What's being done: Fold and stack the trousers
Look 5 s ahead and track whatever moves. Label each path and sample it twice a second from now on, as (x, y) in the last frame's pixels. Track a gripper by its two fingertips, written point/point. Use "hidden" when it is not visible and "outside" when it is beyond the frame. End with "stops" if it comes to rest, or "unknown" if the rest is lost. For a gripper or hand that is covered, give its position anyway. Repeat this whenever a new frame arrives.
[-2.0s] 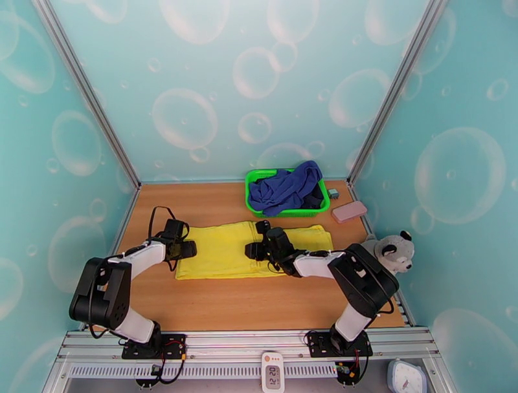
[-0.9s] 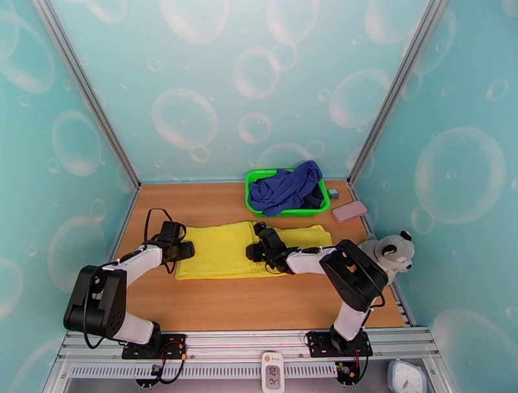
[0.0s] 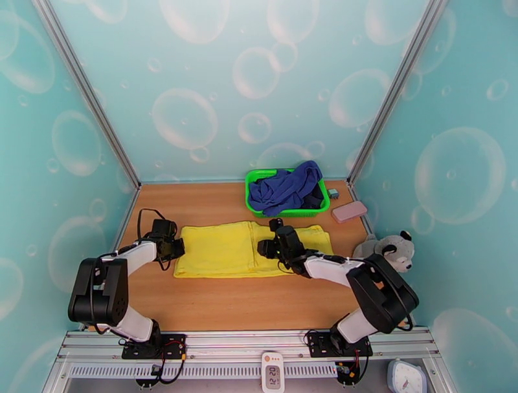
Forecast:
yellow trousers: (251, 251) (227, 250) (198, 255) (214, 257) (225, 260) (229, 260) (232, 259) (236, 259) (240, 259) (242, 259) (244, 259)
left gripper: (181, 250)/(180, 251) (163, 236)/(161, 238) (142, 223)/(140, 226) (190, 226)/(189, 228) (233, 237)/(231, 240) (251, 244)/(249, 246) (259, 246)/(257, 249) (266, 248)/(265, 251) (274, 250)/(272, 252) (248, 245)/(239, 249) (223, 239)/(206, 245)
right gripper: (260, 250)/(261, 251) (269, 257)/(270, 259) (257, 266)/(260, 268) (273, 251)/(282, 254) (275, 251)/(285, 255) (269, 257)/(279, 261) (269, 260)/(279, 263) (271, 261)/(280, 264) (273, 262)/(282, 265) (264, 256)/(273, 260) (256, 250)/(265, 254)

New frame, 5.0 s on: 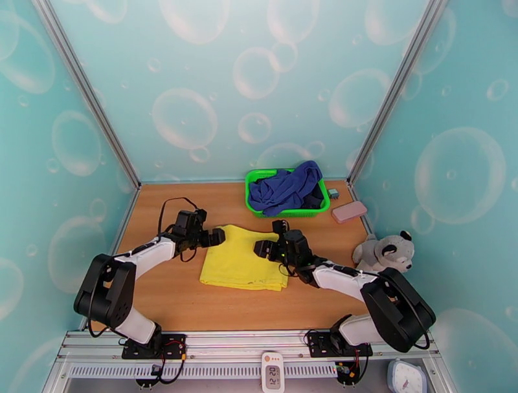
yellow trousers: (244, 259) (244, 259) (240, 256) (226, 240) (211, 222) (198, 207) stops
left gripper: (223, 239)/(206, 245) (224, 245)/(209, 250) (217, 240)/(212, 242) (205, 224)/(199, 227) (191, 207)/(182, 211) (181, 190)/(168, 196) (186, 178)/(167, 191) (202, 184)/(185, 198) (229, 205)/(212, 216) (222, 203)/(202, 205) (206, 206)/(183, 205)
right gripper: (256, 250)/(265, 254) (261, 259)/(270, 263) (262, 262)/(271, 266) (259, 262)/(270, 265) (255, 261)/(268, 264) (252, 260)/(265, 263) (246, 261)/(260, 264) (241, 263)/(256, 265) (250, 259)/(265, 263) (280, 245)/(297, 248) (298, 238)/(318, 240)

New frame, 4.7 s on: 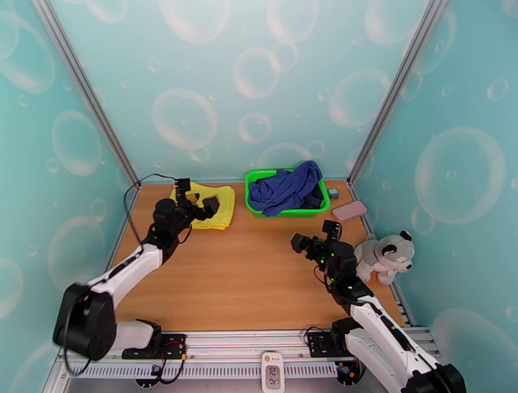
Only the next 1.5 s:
left gripper: (216, 200)/(194, 198) (200, 211)/(175, 210) (183, 222)/(156, 222) (170, 230)/(141, 231)
right gripper: (294, 238)/(312, 241) (301, 237)/(321, 240) (308, 237)/(331, 239) (313, 237)/(339, 239)

